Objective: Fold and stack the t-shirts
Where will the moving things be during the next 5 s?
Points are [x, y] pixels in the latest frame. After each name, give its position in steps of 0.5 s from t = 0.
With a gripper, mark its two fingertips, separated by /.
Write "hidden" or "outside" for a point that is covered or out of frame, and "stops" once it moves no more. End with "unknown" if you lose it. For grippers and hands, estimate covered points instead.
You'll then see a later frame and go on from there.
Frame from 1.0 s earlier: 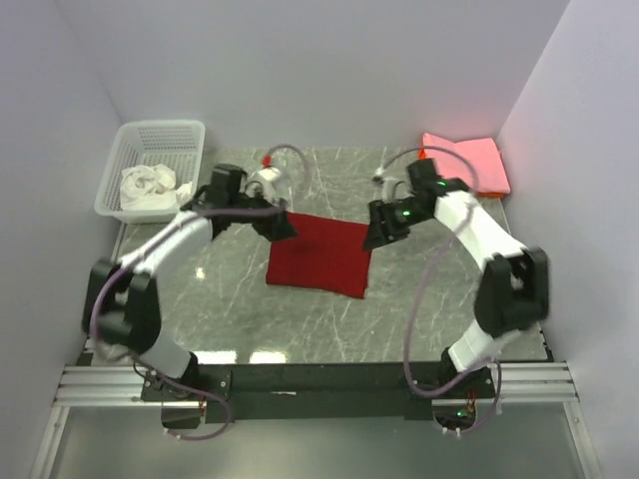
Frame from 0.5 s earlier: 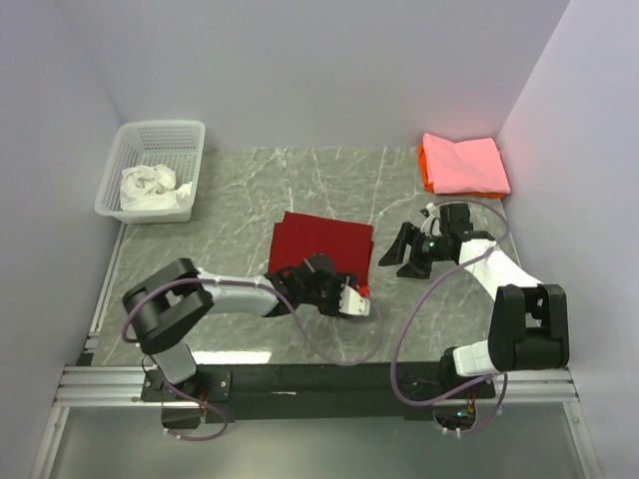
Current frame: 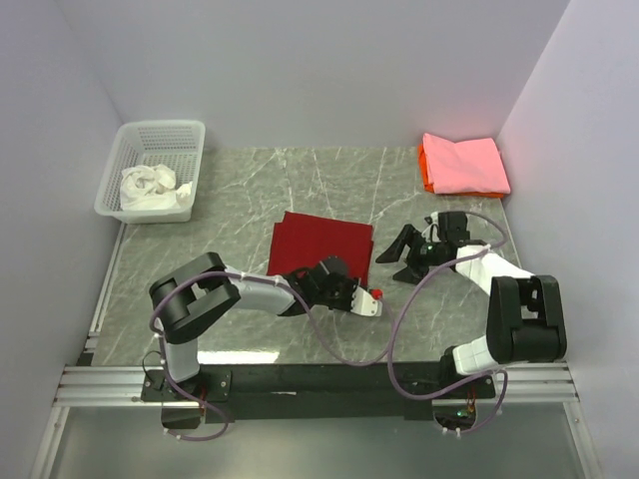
dark red folded t-shirt: [321, 253] [327, 256] [327, 256] [333, 250] [367, 217] [405, 186] [422, 168] [434, 156] [443, 135] [447, 133] [457, 146]
robot's left gripper: [359, 294]/[359, 294] [368, 282]/[368, 282] [370, 281]/[370, 281] [373, 278]/[373, 278] [336, 234]/[348, 265] [307, 243]/[323, 269] [304, 246]/[320, 271] stops
robot's right gripper: [377, 260]/[392, 276] [371, 265]/[384, 285] [356, 257]/[365, 279] [356, 258]/[357, 260] [386, 205]/[386, 205] [423, 164]/[423, 164] [441, 145]/[441, 145] [449, 136]/[449, 136] [457, 119]/[457, 119] [465, 117]/[465, 117] [481, 127]/[481, 127]

